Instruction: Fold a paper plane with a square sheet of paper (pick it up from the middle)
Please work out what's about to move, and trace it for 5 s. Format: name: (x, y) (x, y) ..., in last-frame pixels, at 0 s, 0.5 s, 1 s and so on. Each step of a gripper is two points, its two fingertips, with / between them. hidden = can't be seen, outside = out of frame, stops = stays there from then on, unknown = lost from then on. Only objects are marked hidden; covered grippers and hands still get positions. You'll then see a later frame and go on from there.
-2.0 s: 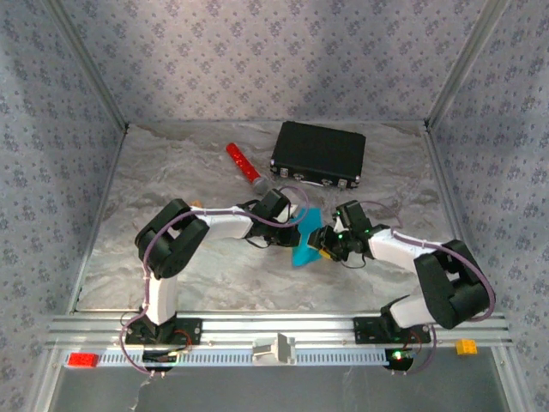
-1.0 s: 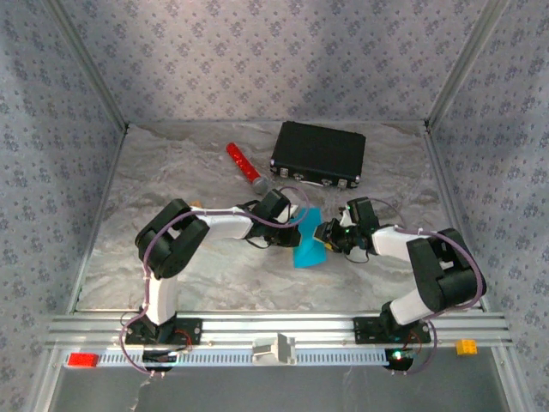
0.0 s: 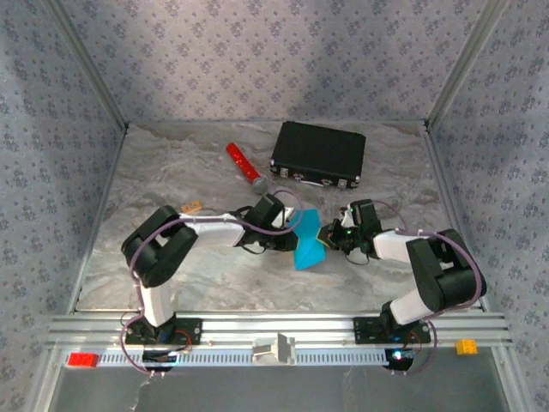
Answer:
blue sheet of paper: (309, 239) (315, 228) (322, 225) (313, 227) (296, 233) (294, 234) stops
robot's left gripper: (293, 245)/(296, 246) (273, 228)/(283, 229) (233, 215)/(260, 214) (195, 222)/(222, 214) (194, 227)/(213, 220) (236, 227)/(244, 225) (263, 231)/(269, 228) (268, 232)/(275, 229) (274, 240)/(278, 238) stops
robot's right gripper: (317, 237)/(317, 237) (319, 225)/(319, 225) (331, 216)/(332, 216) (311, 229)/(311, 228) (276, 233)/(285, 231) (309, 228)/(313, 229) (303, 237)/(304, 237) stops

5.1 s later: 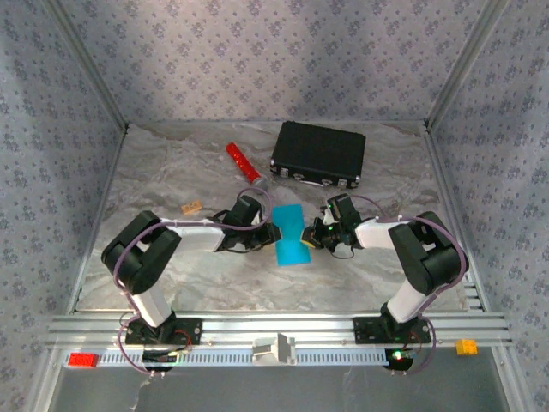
robot's right gripper: (302, 240)/(302, 240) (302, 240)/(302, 240) (302, 240)/(302, 240) (302, 240)/(303, 240) (302, 240)/(303, 240) (306, 235)/(315, 240) (290, 243)/(306, 238) (277, 270)/(288, 252) (280, 262)/(288, 248) (283, 258)/(289, 248) (283, 258)/(290, 248)

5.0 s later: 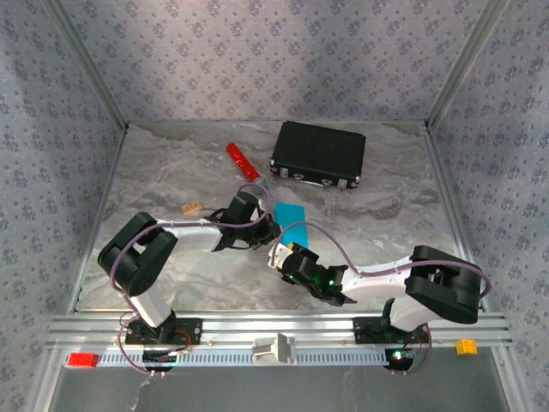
blue sheet of paper: (293, 234) (293, 234) (293, 234) (291, 235) (289, 236) (286, 238) (284, 242) stops
robot's left gripper: (282, 235)/(282, 235) (281, 235)/(282, 235) (281, 235)/(281, 235) (280, 236)/(281, 235) (263, 234)/(274, 227) (254, 232)/(266, 225) (260, 228)/(266, 225) (276, 224)/(279, 222) (276, 231)/(279, 230) stops
robot's right gripper: (283, 258)/(290, 248) (285, 256)/(291, 248) (286, 254)/(289, 249) (288, 252)/(288, 251) (286, 253)/(286, 253) (283, 255)/(284, 255) (279, 259)/(279, 259) (278, 260)/(278, 260) (280, 259)/(280, 259) (289, 255)/(289, 255) (291, 254)/(291, 254)

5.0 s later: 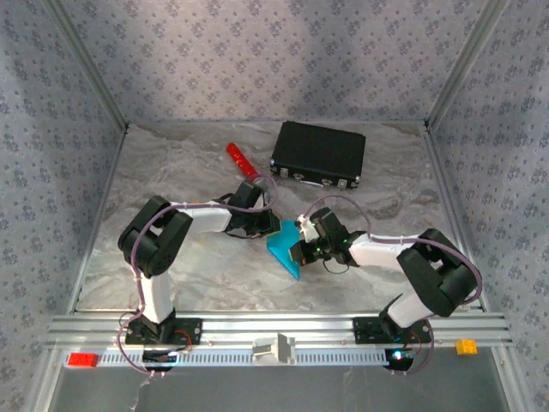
robot's left gripper: (276, 231)/(279, 230) (276, 231)/(279, 230) (276, 231)/(279, 230) (276, 231)/(279, 230) (273, 221)/(280, 219) (271, 233)/(272, 232) (280, 241)/(280, 241) (279, 244)/(279, 244) stops
robot's right gripper: (291, 254)/(291, 254) (292, 254)/(292, 254) (292, 255)/(293, 255) (292, 254)/(292, 254) (291, 253)/(291, 253) (291, 249)/(291, 249) (291, 249)/(291, 249) (291, 249)/(291, 249) (291, 249)/(291, 249) (289, 248)/(292, 247) (290, 243)/(296, 242)

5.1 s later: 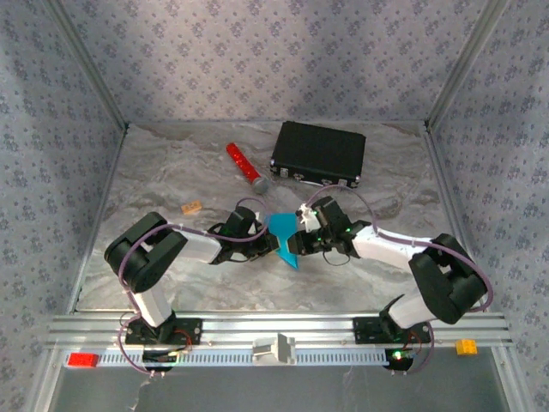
robot's right gripper: (288, 247)/(291, 246) (277, 258)/(278, 258) (280, 262)/(281, 262) (285, 265)/(286, 265) (293, 272)/(295, 272) (294, 263)/(295, 263) (286, 257)/(288, 257) (286, 253)/(287, 253) (281, 253)/(282, 253) (287, 259)/(287, 259) (287, 259)/(287, 259)

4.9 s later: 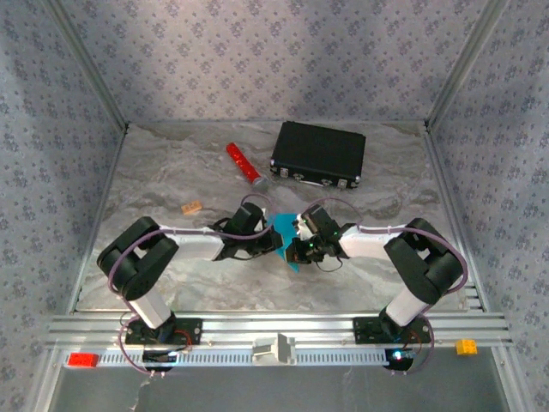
robot's left gripper: (281, 245)/(282, 244) (282, 249)/(283, 249) (276, 243)/(276, 243) (269, 239)/(270, 239) (269, 235)/(270, 234) (276, 241)/(277, 241) (276, 242)/(277, 241) (276, 242)/(277, 241) (276, 241)/(277, 241) (276, 241)/(277, 241) (284, 237)/(286, 236)
robot's right gripper: (287, 259)/(287, 259) (288, 259)/(288, 259) (288, 258)/(288, 258) (288, 258)/(288, 258) (288, 258)/(288, 258) (289, 257)/(289, 257) (278, 251)/(278, 251) (284, 255)/(284, 255) (288, 257)/(289, 257) (293, 262)/(293, 262) (292, 262)/(293, 262)

